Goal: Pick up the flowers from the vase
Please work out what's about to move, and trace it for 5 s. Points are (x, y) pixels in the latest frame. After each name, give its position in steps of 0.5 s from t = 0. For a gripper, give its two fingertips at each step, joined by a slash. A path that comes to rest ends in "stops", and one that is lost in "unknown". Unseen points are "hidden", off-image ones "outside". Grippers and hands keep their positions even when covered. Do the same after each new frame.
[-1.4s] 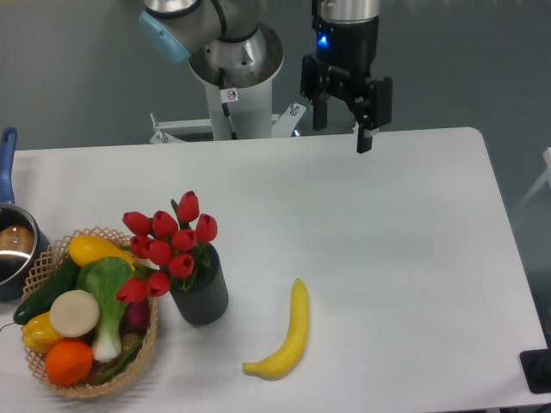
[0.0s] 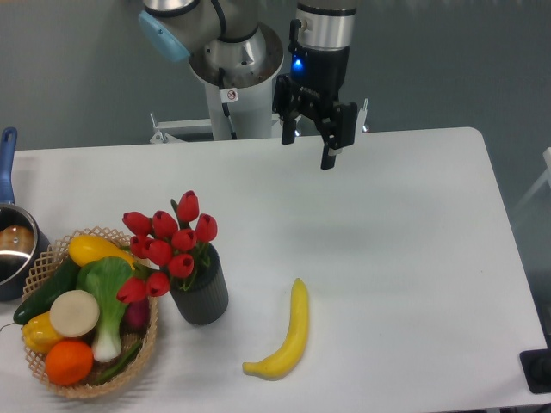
red tulip bouquet: (170, 248) (170, 248) (170, 248) (170, 248) (170, 248) (170, 248) (170, 248) (170, 248) (161, 249) (150, 254) (147, 256)
gripper: (324, 168)/(287, 144) (295, 177)/(253, 152) (269, 190)/(225, 163) (244, 206)/(203, 175) (232, 228)/(192, 196) (228, 251)/(187, 217) (220, 259)/(181, 225) (207, 268)/(168, 233) (192, 273)/(154, 236) (180, 277)/(147, 242) (172, 273)/(156, 257)

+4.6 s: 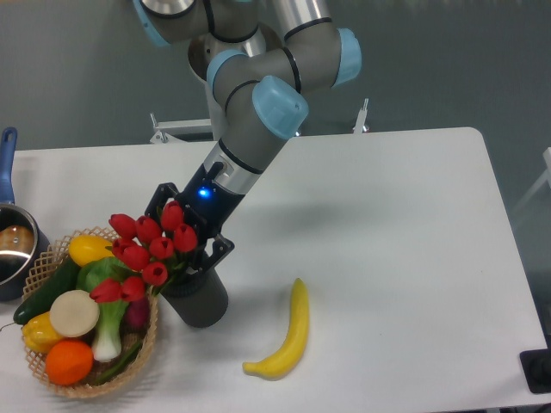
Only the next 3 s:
red tulip bouquet: (149, 255) (147, 256) (162, 233) (175, 211) (183, 191) (190, 171) (198, 155)
dark gray ribbed vase: (194, 289) (193, 283) (193, 281) stops
gripper: (178, 277)/(148, 245) (172, 272)/(157, 257) (179, 262)/(164, 246) (192, 237)/(174, 220) (200, 221)/(179, 203) (197, 207)/(175, 187) (214, 194)/(190, 174)

